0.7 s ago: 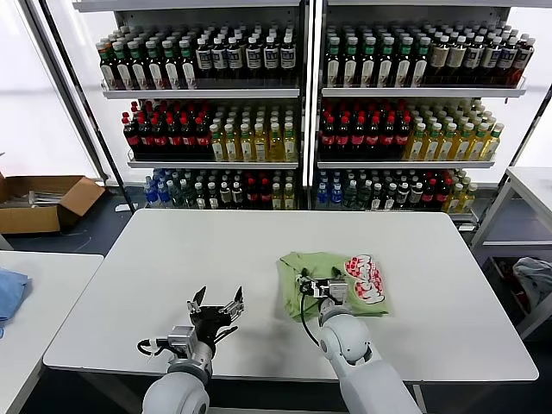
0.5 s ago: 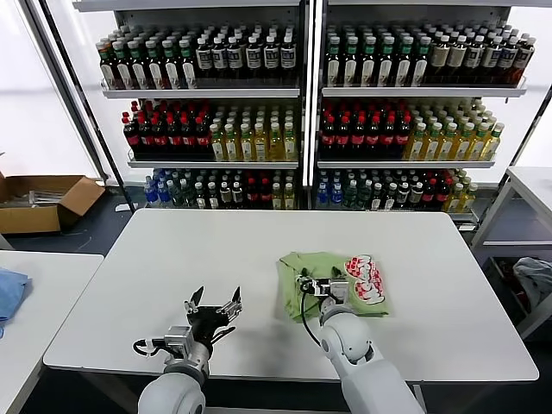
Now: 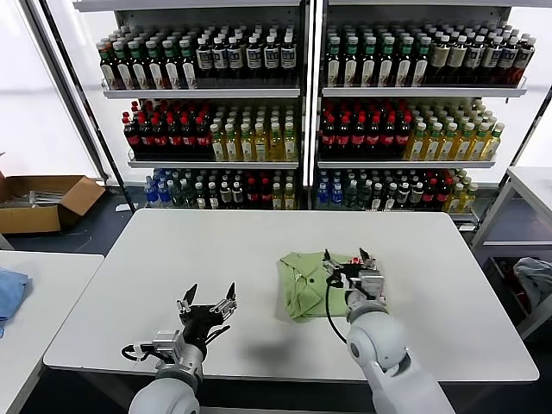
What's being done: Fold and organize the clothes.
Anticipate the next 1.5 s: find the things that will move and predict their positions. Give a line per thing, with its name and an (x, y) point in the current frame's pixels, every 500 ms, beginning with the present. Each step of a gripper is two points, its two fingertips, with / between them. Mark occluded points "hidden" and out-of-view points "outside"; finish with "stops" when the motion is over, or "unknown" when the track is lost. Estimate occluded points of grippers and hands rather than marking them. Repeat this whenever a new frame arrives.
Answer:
robot's left gripper: (199, 284)/(234, 283) (192, 280)/(228, 277) (181, 279)/(217, 277) (182, 280)/(218, 276)
robot's right gripper: (359, 252)/(326, 252) (418, 275)/(380, 273) (440, 281)/(401, 278) (442, 281)/(402, 279)

